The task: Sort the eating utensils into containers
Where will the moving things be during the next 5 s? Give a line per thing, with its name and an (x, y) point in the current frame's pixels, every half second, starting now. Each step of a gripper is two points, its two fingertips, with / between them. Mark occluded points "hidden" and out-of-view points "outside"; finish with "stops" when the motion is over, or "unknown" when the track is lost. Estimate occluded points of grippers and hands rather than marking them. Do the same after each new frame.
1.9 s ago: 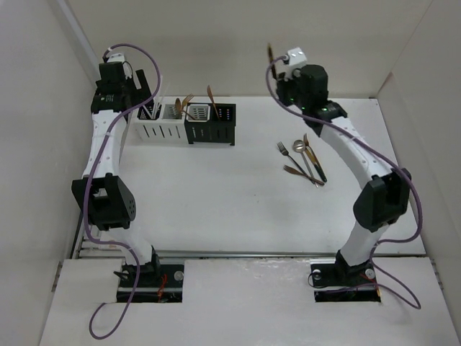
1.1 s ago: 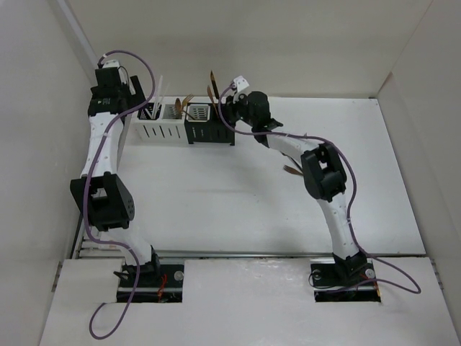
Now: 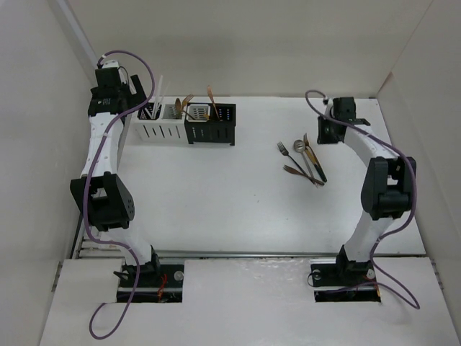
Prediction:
copper fork: (313, 153) (313, 153) (314, 153) (316, 153) (309, 106) (241, 95) (219, 96) (216, 96) (173, 85) (174, 95) (177, 106)
robot's left gripper: (117, 110)/(143, 102) (117, 110)/(144, 102) (117, 110)/(143, 102) (116, 111)/(143, 102) (143, 106)/(168, 104) (210, 110)/(228, 119) (215, 108)/(230, 115) (224, 111)/(225, 112) (177, 89)/(179, 89) (161, 87)/(163, 87) (171, 103)/(174, 103)
robot's right gripper: (317, 141)/(321, 140) (317, 159)/(321, 158) (314, 153)/(318, 153) (315, 150)/(315, 150) (316, 106)/(316, 106) (231, 91)/(231, 91) (217, 94)/(217, 94) (216, 97)/(216, 97) (223, 95)/(234, 90) (246, 95)/(259, 91) (262, 103)/(276, 100)

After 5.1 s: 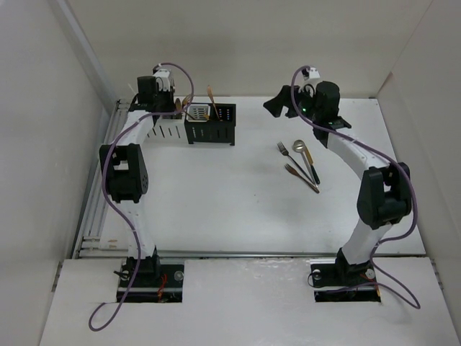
gold knife with dark handle: (311, 164) (311, 164) (311, 164) (311, 164) (311, 164) (313, 159) (318, 148) (320, 132) (258, 83) (217, 95) (223, 100)
robot's left gripper: (171, 106)/(175, 107) (169, 107)/(179, 108) (147, 98)/(165, 98) (118, 97)/(139, 93) (119, 101)/(140, 97) (120, 103)/(141, 100) (120, 103)/(141, 100) (146, 102)/(167, 102) (149, 101)/(171, 102) (141, 104)/(164, 104) (142, 104)/(164, 104)
robot's right gripper: (265, 103)/(281, 101) (307, 126)/(316, 126) (322, 149)/(328, 149) (317, 162)/(322, 162) (310, 166)/(316, 165) (313, 170)/(317, 169) (315, 166)/(315, 166) (322, 135)/(322, 135) (223, 70)/(223, 70) (218, 106)/(218, 106) (220, 113)/(234, 105)

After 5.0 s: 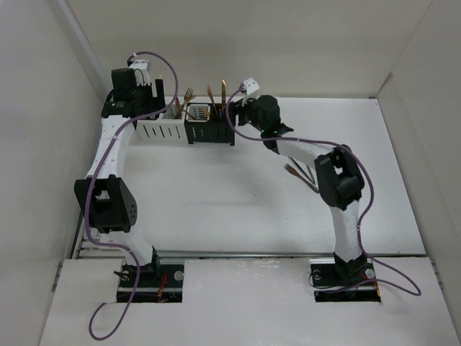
gold knife with dark handle: (223, 100) (223, 101) (223, 101) (230, 106) (230, 107) (230, 107) (230, 107) (230, 107) (230, 107) (230, 108) (230, 113)
silver spoon: (306, 162) (306, 162) (306, 162) (307, 154) (298, 122) (230, 93) (222, 96) (210, 97) (188, 91) (187, 98) hidden
robot's left gripper: (142, 104)/(164, 104) (134, 105)/(158, 103) (131, 106)/(155, 103) (130, 106)/(154, 103) (172, 103)/(191, 108) (204, 102)/(219, 111) (212, 104)/(225, 111) (220, 109)/(222, 110) (193, 84)/(195, 84) (191, 89)/(193, 90) (197, 95)/(199, 96)
robot's right gripper: (223, 111)/(237, 103) (299, 131)/(316, 128) (304, 161)/(315, 159) (307, 158)/(307, 158) (302, 103)/(302, 103) (226, 95)/(226, 95) (215, 95)/(215, 95) (213, 97)/(213, 97) (234, 96)/(246, 91) (254, 97)/(268, 93) (259, 104)/(273, 100)

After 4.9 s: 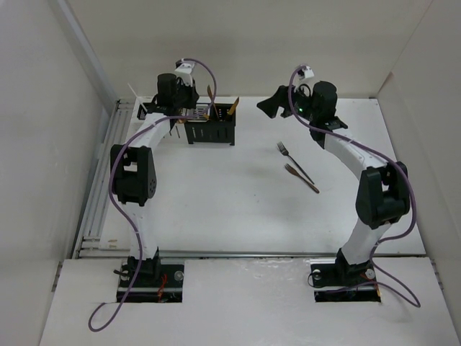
black fork: (295, 162) (295, 162) (295, 162) (295, 162) (295, 162) (295, 162) (295, 162) (295, 162) (296, 160) (299, 147) (246, 110)
robot's left gripper: (197, 95)/(199, 96) (198, 98)/(200, 98) (199, 95)/(201, 95) (202, 96)/(204, 96) (200, 101)/(205, 103) (193, 101)/(202, 103) (171, 85)/(185, 85) (164, 79)/(179, 79) (146, 82)/(173, 78) (162, 86)/(182, 84) (226, 104)/(239, 111)
robot's right gripper: (257, 104)/(272, 100) (265, 104)/(280, 99) (268, 104)/(284, 99) (270, 104)/(286, 99) (274, 104)/(291, 98) (290, 126)/(312, 122) (291, 164)/(309, 158) (290, 161)/(302, 157) (293, 156)/(297, 155) (296, 145)/(296, 145) (243, 94)/(243, 94)

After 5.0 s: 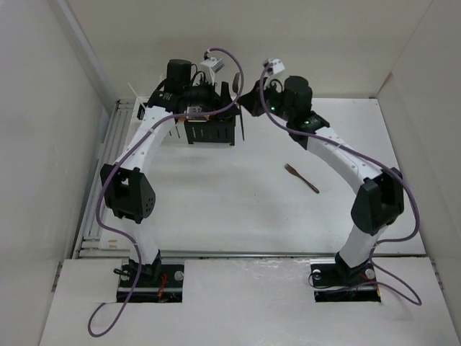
black fork: (240, 106) (238, 113) (238, 103) (234, 99) (225, 96) (183, 81) (175, 101) (179, 104) stops
brown fork: (302, 178) (302, 178) (302, 178) (302, 178) (302, 178) (302, 178) (302, 178) (302, 178) (302, 178) (305, 175) (285, 133)
robot's left gripper: (226, 104)/(239, 111) (219, 92)/(231, 98) (233, 102)/(242, 109) (232, 102)/(239, 107) (233, 103)/(234, 104) (184, 69)/(187, 70) (173, 87)/(175, 87) (170, 99)/(182, 101) (160, 94)/(177, 95) (159, 86)/(177, 86) (181, 89)/(197, 92)
robot's right gripper: (239, 97)/(239, 97) (235, 106)/(235, 106) (237, 96)/(237, 96) (233, 92)/(233, 92) (226, 92)/(234, 90) (238, 94)/(254, 90) (246, 97)/(263, 94) (260, 105)/(280, 102) (293, 165)/(313, 158) (302, 176)/(305, 175) (285, 133)/(285, 133)

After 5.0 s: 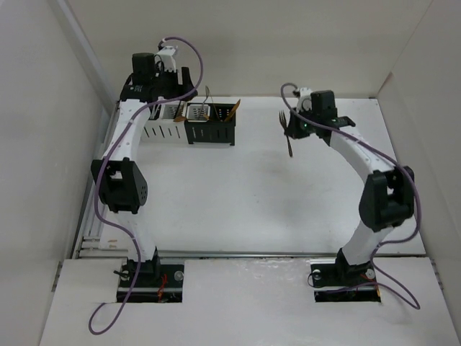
brown fork: (287, 134) (238, 104) (225, 94) (226, 93) (225, 94) (198, 86) (176, 88) (173, 105) (177, 109) stops
robot's left gripper: (181, 89)/(197, 92) (214, 95)/(226, 102) (214, 101)/(226, 109) (217, 100)/(230, 109) (222, 99)/(229, 104) (213, 99)/(215, 99) (178, 80)/(180, 81) (175, 106)/(177, 106) (164, 100)/(179, 104) (132, 77)/(152, 75) (70, 122)/(90, 111)
robot's right gripper: (285, 133)/(285, 133) (225, 93)/(225, 93) (227, 91)/(227, 91) (233, 89)/(234, 89) (222, 92)/(222, 92) (216, 96)/(231, 92) (235, 100)/(252, 96) (238, 101)/(255, 97) (243, 98)/(261, 93) (286, 92)/(306, 92) (335, 100)/(360, 107)

